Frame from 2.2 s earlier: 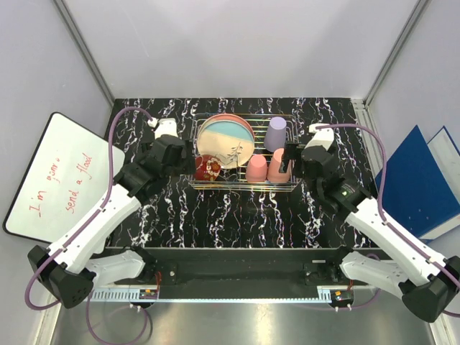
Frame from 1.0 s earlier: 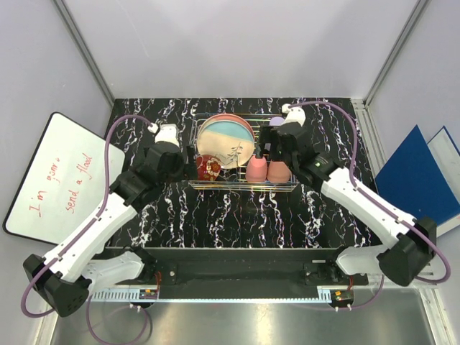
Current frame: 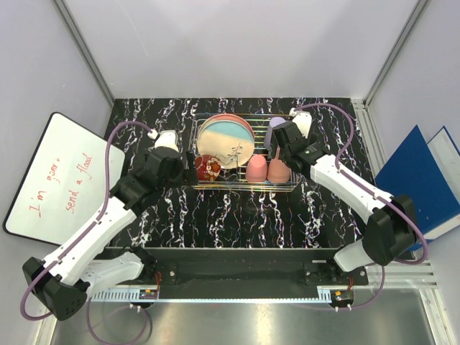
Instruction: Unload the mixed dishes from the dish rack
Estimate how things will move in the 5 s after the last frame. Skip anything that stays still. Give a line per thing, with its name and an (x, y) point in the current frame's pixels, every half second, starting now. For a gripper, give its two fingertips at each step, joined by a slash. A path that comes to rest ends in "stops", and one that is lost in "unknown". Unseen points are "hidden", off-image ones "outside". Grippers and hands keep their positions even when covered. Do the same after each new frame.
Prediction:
tall pink cup: (279, 166) (279, 166) (279, 166) (270, 144) (247, 146) (230, 152) (215, 134) (190, 116) (148, 127) (145, 149) (150, 156)
robot's left gripper: (169, 173)/(195, 171) (170, 175)/(196, 173) (171, 176)/(196, 174) (174, 173)/(200, 171) (203, 158)/(214, 164) (216, 156)/(222, 164) (222, 163)/(222, 163) (196, 103)/(196, 103) (148, 121)/(148, 121) (153, 145)/(153, 145) (160, 153)/(161, 153)
robot's right gripper: (277, 151)/(302, 155) (272, 153)/(297, 156) (274, 159)/(291, 161) (278, 135)/(296, 138) (251, 141)/(258, 143) (243, 143)/(246, 144) (236, 152)/(238, 152) (272, 128)/(290, 134) (291, 147)/(315, 155) (289, 158)/(314, 165) (280, 158)/(304, 165)

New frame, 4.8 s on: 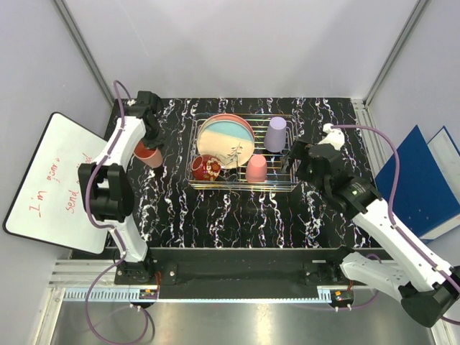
short pink cup: (257, 168) (257, 168) (257, 168) (257, 168) (257, 168) (257, 167) (258, 149) (245, 156) (240, 153) (235, 145) (225, 136)
robot's left gripper: (158, 149)/(159, 149) (160, 156)/(161, 155) (151, 145)/(165, 140) (155, 126)/(181, 118) (156, 151)/(182, 146) (159, 155)/(185, 150) (164, 155)/(189, 150) (207, 143)/(215, 147) (217, 146)/(218, 154) (225, 154)/(225, 160) (229, 158)/(229, 159)
robot's right gripper: (283, 159)/(308, 165) (277, 159)/(301, 165) (276, 157)/(301, 163) (261, 152)/(286, 154) (251, 157)/(274, 158) (252, 161)/(266, 162) (257, 147)/(273, 149) (253, 145)/(260, 147) (250, 144)/(253, 146) (240, 139)/(242, 141) (242, 144)/(245, 144)

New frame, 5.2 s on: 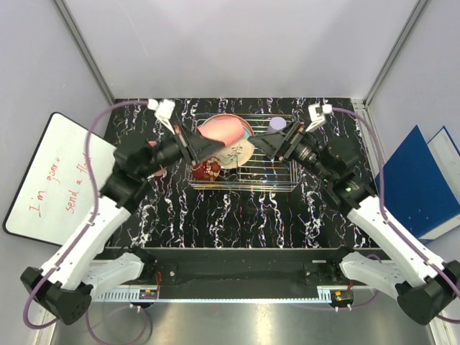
short pink cup: (221, 132) (175, 117) (147, 136) (149, 151) (151, 154) (151, 154) hidden hidden hidden hidden hidden
purple cup: (275, 134) (275, 134) (275, 134) (275, 134) (275, 134) (275, 134) (275, 134) (275, 134) (275, 134) (276, 128) (277, 124)
robot's left gripper: (223, 141)/(223, 141) (159, 102)/(159, 102) (153, 135)/(153, 134) (157, 147)/(157, 147) (147, 140)/(162, 134) (163, 119)/(181, 114) (177, 157)/(193, 155) (176, 158)/(192, 156) (181, 160)/(197, 159) (182, 162)/(197, 160) (190, 157)/(206, 155)
robot's right gripper: (250, 136)/(261, 139) (277, 141)/(300, 148) (276, 154)/(299, 160) (274, 157)/(297, 163) (272, 157)/(295, 164) (269, 147)/(293, 153) (265, 126)/(288, 133) (269, 115)/(291, 122) (266, 122)/(288, 128) (271, 127)/(286, 132) (287, 111)/(302, 117)

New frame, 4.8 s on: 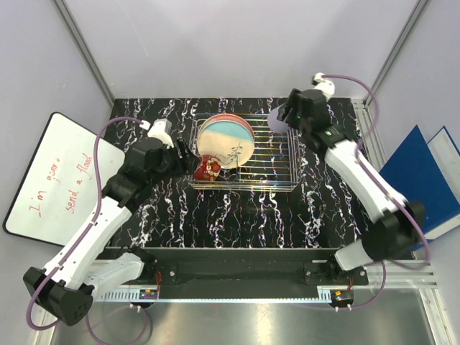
purple cup: (281, 118) (269, 135) (253, 149) (230, 147) (202, 102) (154, 104) (121, 121) (125, 135) (128, 142) (131, 149) (130, 149)
robot's left gripper: (183, 161)/(199, 159) (216, 154)/(223, 156) (226, 157)/(223, 162) (229, 160)/(226, 163) (223, 137)/(224, 137) (150, 87)/(151, 87) (120, 113)/(121, 112) (130, 129)/(131, 128) (138, 142)/(138, 142) (137, 143)/(141, 141) (129, 135)/(141, 126)
robot's right gripper: (282, 111)/(299, 117) (270, 140)/(277, 145) (268, 144)/(267, 147) (242, 158)/(243, 159) (247, 153)/(254, 153) (258, 148)/(274, 150) (259, 158)/(276, 160) (256, 161)/(273, 163) (252, 159)/(269, 162) stops

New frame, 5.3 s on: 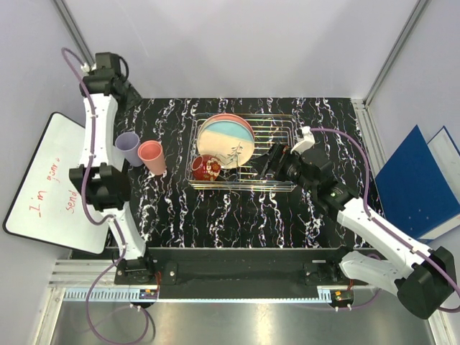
red floral bowl: (206, 167) (206, 167) (206, 167) (206, 167) (206, 167) (206, 167) (204, 166) (202, 162) stops
robot's left gripper: (124, 115)/(137, 105) (161, 116)/(185, 109) (177, 156)/(200, 154) (174, 160)/(197, 158) (173, 161)/(196, 160) (174, 162)/(197, 161) (174, 164)/(197, 162) (175, 166)/(197, 164) (175, 166)/(197, 164) (167, 167)/(190, 163) (149, 167)/(172, 159)
robot's right gripper: (250, 161)/(267, 164) (252, 154)/(271, 156) (229, 159)/(244, 163) (218, 163)/(228, 170) (214, 160)/(223, 167) (213, 162)/(222, 168) (208, 164)/(213, 169) (206, 162)/(207, 166) (207, 163)/(209, 168) (194, 146)/(206, 150) (200, 159)/(214, 165)

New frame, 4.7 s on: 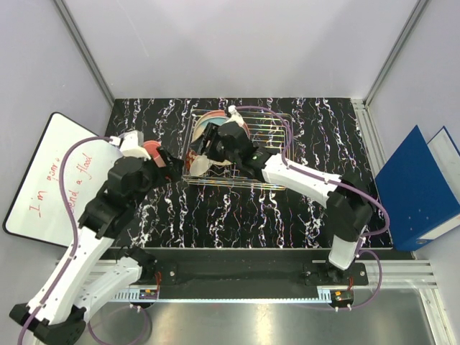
red floral bowl: (198, 162) (198, 162) (199, 162) (199, 160) (202, 162) (218, 159) (236, 160) (266, 152) (323, 161) (344, 151) (344, 145)
wire dish rack: (239, 149) (239, 149) (239, 149) (240, 150) (242, 150) (250, 155) stops
cream and blue plate: (221, 141) (221, 141) (221, 141) (221, 141) (223, 143) (229, 148) stops
pink plate: (221, 134) (221, 134) (221, 134) (222, 135) (223, 136) (229, 142) stops
robot's left gripper: (159, 166)/(182, 161) (148, 168)/(170, 161) (146, 173)/(168, 165) (147, 175)/(169, 167) (148, 176)/(170, 169) (151, 174)/(173, 167) (158, 173)/(180, 166) (174, 175)/(197, 174) (175, 173)/(197, 172) (179, 173)/(201, 172) (183, 175)/(205, 174)
robot's right gripper: (192, 146)/(204, 150) (200, 160)/(213, 166) (193, 156)/(203, 162) (192, 155)/(192, 155) (193, 158)/(193, 158) (206, 152)/(206, 152) (223, 158)/(223, 158) (253, 140)/(253, 140) (312, 153)/(312, 153) (329, 141)/(329, 141) (335, 135)/(335, 135)

